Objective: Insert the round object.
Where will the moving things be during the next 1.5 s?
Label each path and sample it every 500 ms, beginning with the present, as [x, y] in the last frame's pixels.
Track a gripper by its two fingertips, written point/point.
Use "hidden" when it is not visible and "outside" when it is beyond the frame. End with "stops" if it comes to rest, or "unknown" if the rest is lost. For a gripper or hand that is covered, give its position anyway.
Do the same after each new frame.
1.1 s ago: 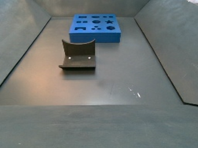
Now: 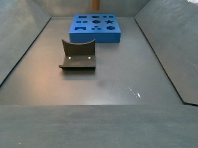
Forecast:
brown cylindrical peg: [96, 2] [95, 8] [97, 13] [97, 15]
robot gripper: outside [90, 5]/[100, 5] [91, 10]/[102, 10] [92, 12]/[102, 13]

